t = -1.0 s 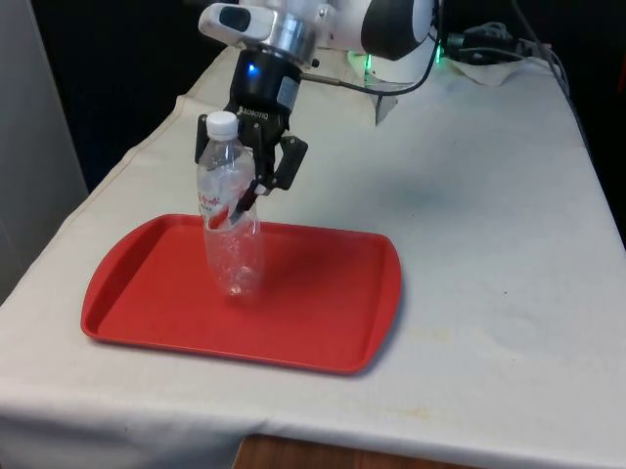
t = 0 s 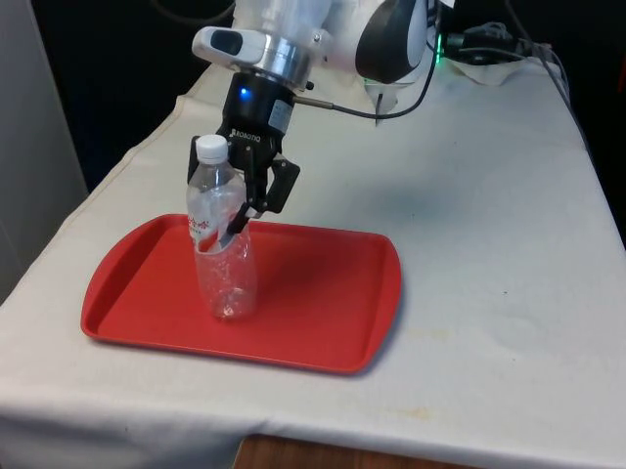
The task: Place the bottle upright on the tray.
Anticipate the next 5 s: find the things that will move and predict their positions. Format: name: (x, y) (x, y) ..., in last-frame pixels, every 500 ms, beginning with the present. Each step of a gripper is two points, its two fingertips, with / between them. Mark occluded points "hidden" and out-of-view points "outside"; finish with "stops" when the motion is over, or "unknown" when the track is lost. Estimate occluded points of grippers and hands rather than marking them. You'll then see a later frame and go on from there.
black two-finger gripper: (198, 224)/(232, 233) (198, 225)/(232, 234) (198, 226)/(233, 235) (195, 225)/(240, 235) (190, 221)/(252, 235) (188, 220)/(256, 235) (195, 208)/(262, 223) (207, 187)/(271, 202) (214, 165)/(278, 179) (218, 142)/(282, 155) (221, 121)/(286, 132)

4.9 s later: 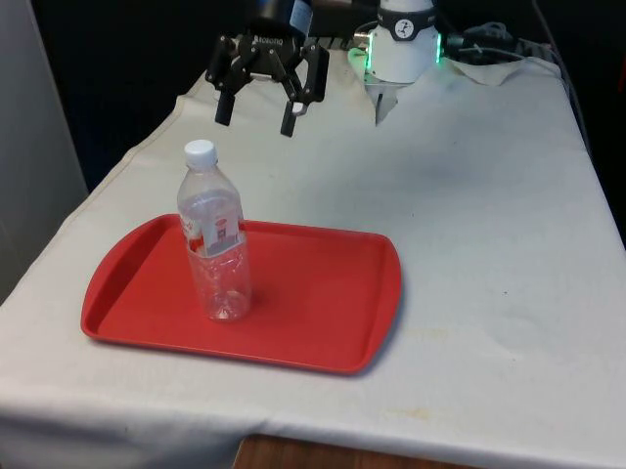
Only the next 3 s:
black two-finger gripper: (221, 124)/(286, 136) (223, 110)/(289, 119) (223, 99)/(291, 105) (218, 92)/(290, 98) (210, 86)/(284, 91) (201, 80)/(277, 84) (192, 73)/(269, 76)

